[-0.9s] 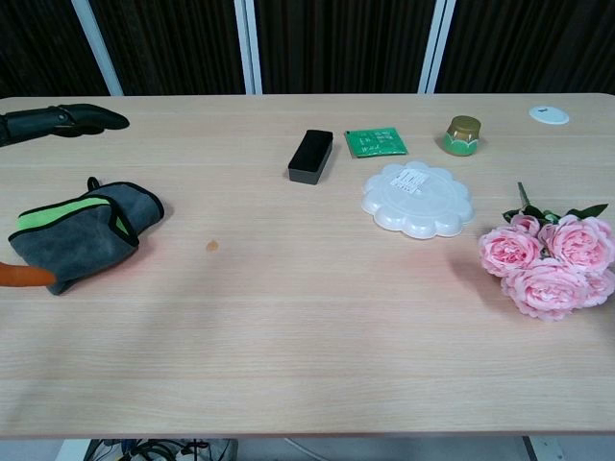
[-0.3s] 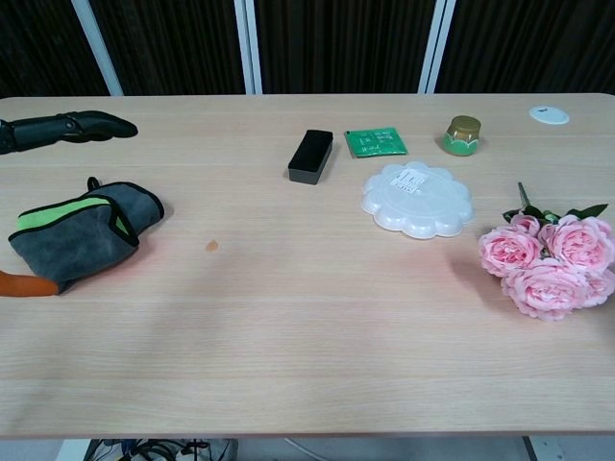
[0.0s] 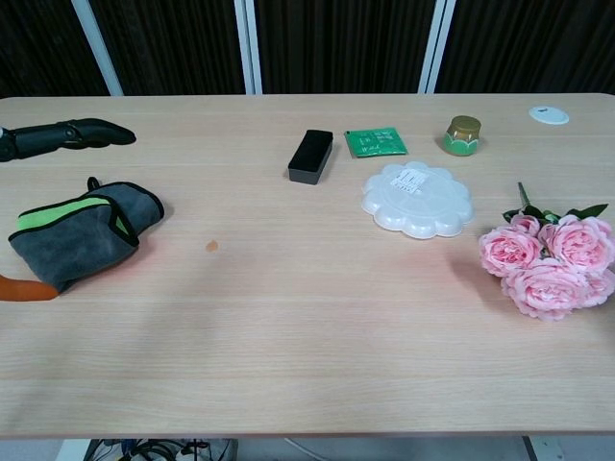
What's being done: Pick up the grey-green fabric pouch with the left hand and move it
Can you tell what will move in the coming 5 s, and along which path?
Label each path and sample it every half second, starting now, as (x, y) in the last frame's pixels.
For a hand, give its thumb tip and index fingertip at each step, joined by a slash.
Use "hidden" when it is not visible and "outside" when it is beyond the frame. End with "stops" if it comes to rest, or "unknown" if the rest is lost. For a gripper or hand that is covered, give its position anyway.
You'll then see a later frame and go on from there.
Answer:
grey-green cloth: (85, 231) (85, 231) (85, 231) (85, 231) (85, 231) (93, 226) (97, 199) (142, 168) (195, 197) (199, 227) (163, 192)
left robot hand: (57, 293)/(135, 139) (55, 292)/(133, 142) (24, 255)/(88, 144) (10, 269)/(77, 177) (25, 269)/(89, 188) (55, 251)/(103, 193) (76, 215)/(108, 176) (125, 184)/(155, 144) (176, 210)/(210, 172) (176, 234)/(208, 202) (140, 198)/(172, 167)

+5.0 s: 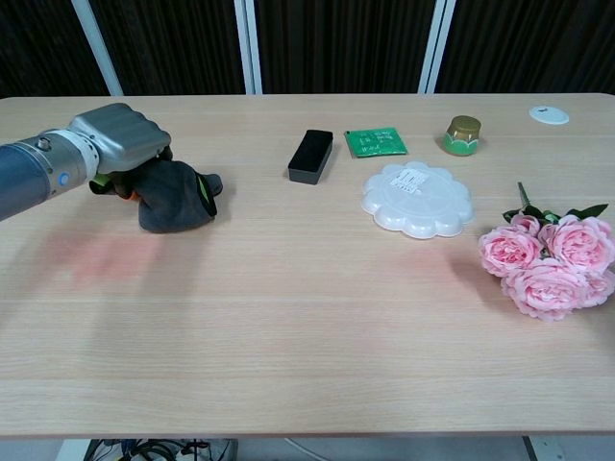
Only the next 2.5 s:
grey-green cloth: (163, 192) (191, 208) (250, 240) (211, 221) (106, 168) (48, 181)
left robot hand: (140, 198)/(172, 167) (171, 213)/(202, 183) (223, 250)/(259, 220) (187, 229)/(221, 199) (86, 177)/(114, 142) outside

